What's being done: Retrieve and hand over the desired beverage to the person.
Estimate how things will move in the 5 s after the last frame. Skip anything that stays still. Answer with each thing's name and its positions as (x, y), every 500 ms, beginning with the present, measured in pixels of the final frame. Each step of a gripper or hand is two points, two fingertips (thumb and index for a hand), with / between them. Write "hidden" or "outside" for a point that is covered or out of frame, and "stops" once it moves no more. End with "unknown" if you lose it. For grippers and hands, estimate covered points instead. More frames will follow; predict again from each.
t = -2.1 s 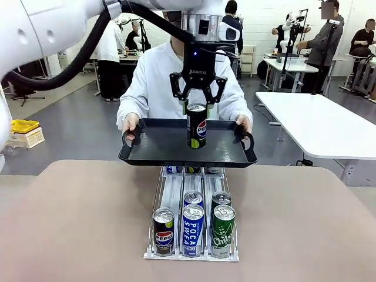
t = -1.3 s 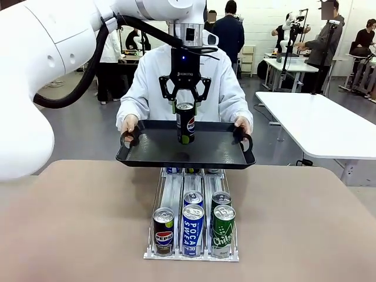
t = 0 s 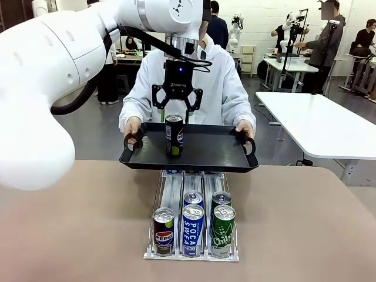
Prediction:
black Pepsi can: (174, 136) (175, 136) (177, 127) (179, 123) (181, 118) (183, 113) (182, 112) (181, 113) (180, 114) (179, 115) (178, 116)
black serving tray: (189, 147) (190, 147) (191, 139) (192, 133) (193, 127) (193, 122) (193, 122) (192, 122) (190, 123) stops
hand on the left: (134, 133)/(133, 143) (135, 133)/(135, 143) (138, 124)/(137, 133) (145, 121)/(143, 129) (151, 118)/(148, 125) (158, 115)/(154, 120) (156, 115)/(153, 121) (154, 118)/(151, 121) (153, 121)/(149, 122) stops
hand on the right: (238, 130)/(247, 143) (238, 130)/(247, 143) (241, 122)/(248, 135) (238, 120)/(244, 131) (235, 119)/(240, 127) (232, 118)/(236, 123) (231, 117)/(235, 123) (230, 116)/(233, 123) (224, 120)/(230, 127) (215, 127)/(228, 134) (208, 133)/(225, 141)
robot's left gripper: (186, 124)/(163, 122) (189, 122)/(160, 119) (188, 106)/(158, 103) (172, 56)/(142, 54) (147, 50)/(119, 49) (114, 71)/(78, 67) (86, 115)/(51, 115) (85, 116)/(56, 121) (88, 112)/(59, 118) (87, 112)/(58, 118) (45, 105)/(28, 109)

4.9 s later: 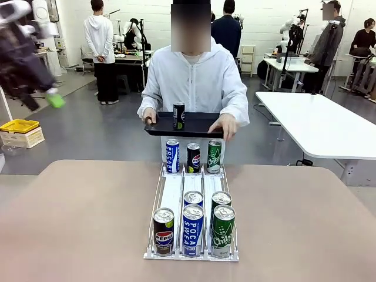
green Chilsung cider can: (214, 156) (214, 156) (214, 156) (215, 124) (218, 95) (219, 100) (214, 137) (213, 157) stops
hand on the right: (209, 132)/(226, 140) (208, 139)/(221, 148) (211, 140)/(220, 150) (216, 104)/(222, 114) (219, 73)/(224, 83) (219, 80)/(225, 89) (213, 119)/(220, 131) (210, 140)/(219, 150) (237, 126)/(236, 138) (230, 125)/(231, 133) (230, 123)/(231, 131)
robot's left gripper: (65, 108)/(42, 112) outside (3, 87)/(12, 97) (4, 90)/(12, 100) stops
robot's right gripper: outside outside outside outside outside outside outside outside outside (356, 132)/(339, 130) (303, 150)/(268, 152)

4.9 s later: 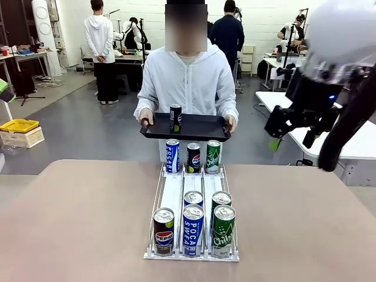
black Pepsi can: (176, 119) (181, 118) (185, 117) stops
black serving tray: (186, 127) (191, 126) (195, 125) stops
hand on the left: (152, 124)/(145, 125) (157, 122)/(151, 125) (161, 120)/(154, 123) stops
hand on the right: (230, 123)/(230, 132) (231, 119)/(235, 129) (234, 117)/(238, 127) outside outside outside outside outside outside outside outside
robot's right gripper: (305, 148)/(274, 149) (281, 161)/(246, 157) (258, 173)/(224, 168) (258, 170)/(225, 165) (257, 171)/(224, 167) (244, 196)/(209, 191) (245, 212)/(209, 209) (246, 216)/(210, 214) (246, 216)/(211, 215) (245, 221)/(211, 220) (230, 223)/(225, 223)

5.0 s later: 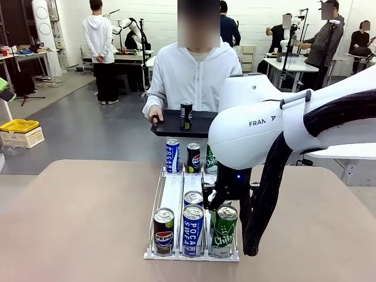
black Pepsi can: (186, 116) (186, 116) (186, 116) (186, 111) (185, 107) (181, 109) (176, 117) (172, 127) (171, 131) (170, 135) (169, 136)
black serving tray: (196, 125) (196, 124) (196, 124) (196, 120) (196, 116) (193, 120) (189, 129) (186, 140) (185, 144) (185, 147) (184, 148)
green Chilsung cider can: (224, 231) (223, 227) (222, 223) (213, 159) (213, 121) (210, 122) stops
green Chilsung cider can: (220, 216) (220, 216) (220, 217) (221, 232) stops
hand on the left: (162, 120)/(155, 122) (162, 119)/(155, 122) (162, 119)/(156, 122) (162, 113)/(155, 117) (157, 108)/(154, 114) (149, 110)/(148, 117) (140, 116)/(140, 124) (132, 125)/(133, 134) (130, 129)/(131, 138) (128, 134)/(129, 142) (127, 135)/(128, 143)
hand on the right: outside outside outside outside (240, 109)/(239, 119) (243, 112)/(242, 123) (245, 118)/(244, 131) (245, 127)/(245, 142) (244, 129)/(244, 144) (242, 131)/(243, 147) (241, 130)/(242, 147)
robot's right gripper: (230, 223)/(225, 223) (236, 222)/(216, 222) (235, 216)/(213, 215) (232, 151)/(204, 149) (227, 112)/(203, 109) (220, 114)/(198, 111) (221, 112)/(198, 110) (221, 113)/(198, 110) (221, 113)/(198, 110) (221, 113)/(198, 110) (224, 111)/(203, 108)

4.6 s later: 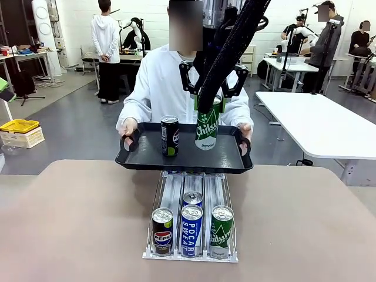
black Pepsi can: (170, 136) (169, 136) (168, 136) (167, 137) (167, 138) (167, 142) (167, 137) (192, 123) (217, 108) (254, 103) (284, 100)
black serving tray: (184, 148) (183, 148) (182, 148) (182, 149) (182, 149) (182, 153) (181, 148) (204, 133) (226, 118) (256, 112) (286, 110)
green Chilsung cider can: (208, 122) (211, 122) (214, 121) (213, 129) (211, 140) (211, 145) (210, 140) (232, 122) (254, 104) (280, 98) (294, 94)
hand on the left: (128, 135)/(129, 143) (126, 135)/(128, 143) (125, 136)/(127, 143) (125, 136)/(127, 144) (125, 137)/(126, 145) (126, 139)/(128, 147) (126, 136)/(128, 143) (152, 124)/(153, 133) (179, 112)/(178, 122) (224, 110)/(223, 119) (268, 111)/(267, 118)
hand on the right: (242, 131)/(243, 147) (241, 130)/(242, 147) (239, 129)/(241, 147) (239, 130)/(240, 147) (238, 130)/(240, 147) (237, 135)/(239, 152) (236, 130)/(238, 147) (243, 115)/(245, 127) (250, 100)/(253, 107) (264, 97)/(273, 98) (269, 95)/(277, 93)
robot's right gripper: (221, 113)/(198, 110) (226, 109)/(205, 106) (227, 109)/(208, 106) (221, 126)/(203, 123) (225, 129)/(200, 127) (228, 127)/(198, 124) (228, 126)/(198, 123) (257, 106)/(220, 103) (310, 132)/(278, 137) (320, 131)/(293, 139) (317, 132)/(290, 140)

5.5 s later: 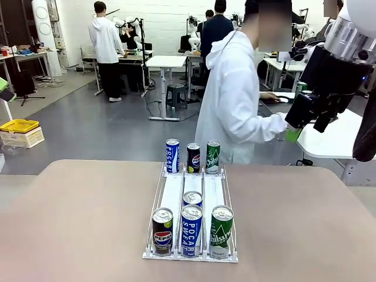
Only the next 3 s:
black Pepsi can: (305, 110) (318, 117) (329, 123) (333, 125) stops
black serving tray: (304, 115) (315, 121) (324, 127) (328, 129) stops
green Chilsung cider can: (300, 97) (312, 106) (322, 113) (326, 115) stops
hand on the left: (297, 120)/(300, 126) (318, 130)/(324, 137) (333, 137)/(341, 145) (336, 138)/(344, 147) (336, 139)/(344, 149) (336, 139)/(344, 149) (341, 137)/(345, 149)
hand on the right: (272, 98)/(279, 99) (284, 107)/(291, 106) (294, 113)/(300, 112) (298, 115)/(304, 115) (297, 114)/(303, 115) (297, 113)/(303, 113) (302, 113)/(306, 113)
robot's right gripper: (317, 132)/(290, 140) (330, 122)/(306, 130) outside/(375, 103) outside outside stops

